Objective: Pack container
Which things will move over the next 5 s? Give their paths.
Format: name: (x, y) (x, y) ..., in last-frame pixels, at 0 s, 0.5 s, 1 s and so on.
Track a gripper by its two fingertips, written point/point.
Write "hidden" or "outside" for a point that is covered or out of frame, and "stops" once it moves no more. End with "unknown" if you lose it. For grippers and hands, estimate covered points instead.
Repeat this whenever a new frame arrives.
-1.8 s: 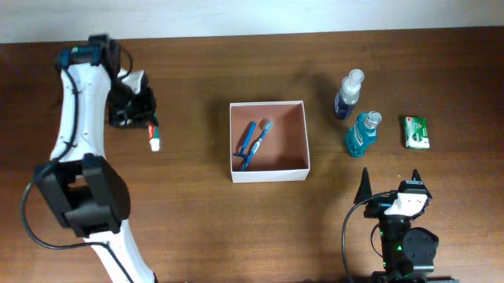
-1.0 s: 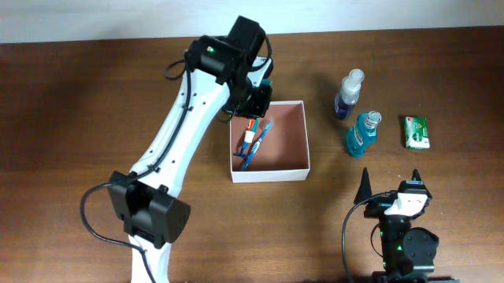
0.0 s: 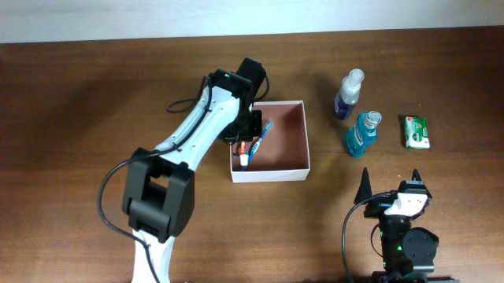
toothpaste tube: (243, 144) (243, 148) (250, 148) (263, 147) (257, 145) stops
blue and white toothbrush: (257, 145) (257, 145) (261, 146) (267, 147) stops
robot's left gripper: (245, 140)/(248, 140) (243, 145)/(247, 145) (242, 145)/(249, 145) (245, 134)/(252, 134) (221, 103)/(262, 105) (137, 95)/(185, 91) (73, 172)/(117, 149) (100, 188)/(137, 166) stops
robot's right gripper: (366, 169)/(409, 172) (366, 169)/(409, 172) (367, 169)/(409, 172) (367, 169)/(409, 172) (366, 169)/(409, 172) (367, 169)/(409, 172) (366, 169)/(409, 172) (358, 170)/(399, 169) (363, 174)/(416, 158) (396, 105)/(454, 95) (451, 74)/(502, 83)

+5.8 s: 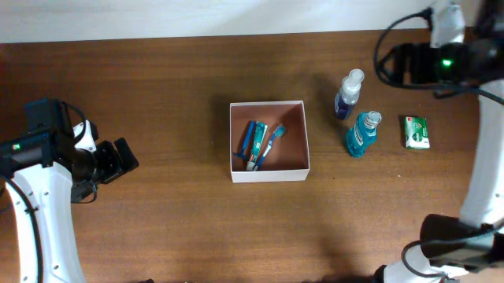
dark blue pump bottle with clear cap: (348, 95) (348, 95) (348, 95) (348, 95) (348, 95) (348, 95) (348, 95) (348, 95) (351, 90) (349, 85) (321, 92)
robot's right gripper: (375, 66)/(416, 63) (347, 63)/(383, 61) (331, 63)/(367, 68) (338, 67)/(373, 77) (338, 71)/(370, 82) (343, 71)/(369, 81) (343, 74)/(365, 81) (350, 76)/(358, 79) (356, 66)/(361, 68) (355, 50)/(361, 52) (317, 67)/(324, 67)

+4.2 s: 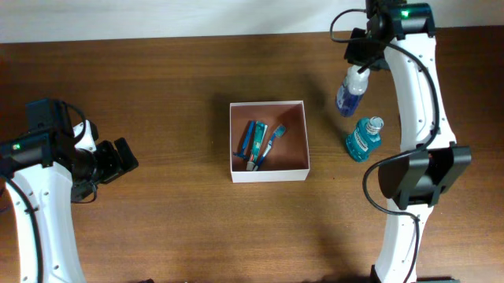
dark blue pump bottle with clear cap: (353, 88) (346, 83) (304, 97) (300, 99) (298, 100) (296, 103) (294, 107) (292, 109) (290, 110) stops
robot's right gripper: (359, 59)/(365, 61) (349, 55)/(355, 57) (300, 72)/(307, 72) (295, 73)/(303, 74) (297, 72)/(306, 74) (293, 76)/(301, 78) (289, 79)/(297, 81) (286, 90)/(294, 91) (285, 91)/(295, 92) (283, 91)/(301, 93) (329, 70)/(378, 68)

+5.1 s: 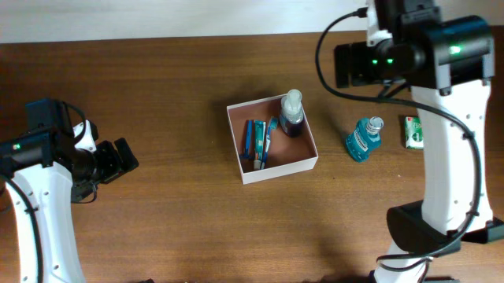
teal mouthwash bottle: (364, 139) (364, 139) (364, 139) (364, 139) (363, 139) (363, 133) (328, 121) (308, 124) (306, 127) (301, 131) (303, 135)
robot's right gripper: (341, 70)/(390, 64) (364, 112)/(406, 106) (349, 133)/(385, 125) (348, 144)/(376, 138) (356, 140)/(369, 137) (361, 130)/(370, 129) (322, 120)/(330, 117) (310, 121)/(318, 118) (303, 125)/(311, 122) (297, 127)/(305, 123) (298, 130)/(308, 125)

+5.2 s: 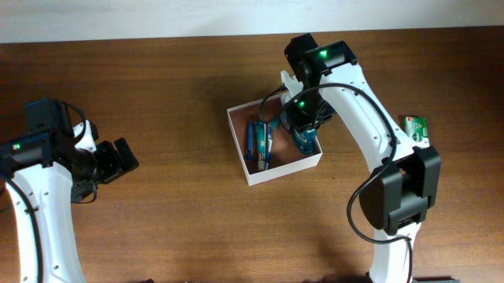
blue razor: (250, 141) (250, 141) (250, 141) (250, 141) (250, 141) (250, 141) (250, 141) (250, 141) (248, 139) (245, 136) (244, 133)
teal mouthwash bottle: (306, 134) (309, 139) (309, 139) (309, 139) (309, 139) (309, 139) (309, 139) (308, 139) (306, 140) (301, 141) (298, 141)
robot's right gripper: (299, 129)/(309, 125) (297, 129)/(314, 122) (320, 78)/(339, 73) (358, 121)/(358, 121) (329, 141)/(329, 141) (318, 141)/(318, 141) (324, 133)/(324, 133) (322, 149)/(322, 149) (315, 145)/(315, 145) (311, 146)/(311, 146) (308, 144)/(308, 144)

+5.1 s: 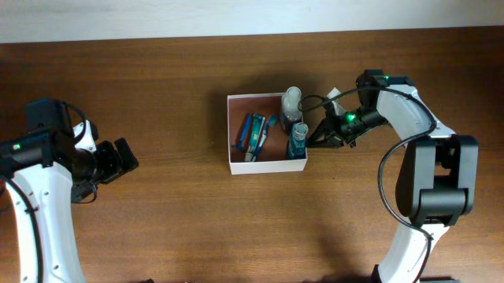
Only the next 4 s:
robot's right gripper: (307, 143)/(307, 143) (330, 131)/(336, 135) (399, 101)/(438, 111) (445, 103)/(486, 116) (419, 111)/(457, 118) (407, 120)/(443, 125) (402, 127)/(438, 132) (403, 132)/(437, 137) (403, 135)/(433, 140)

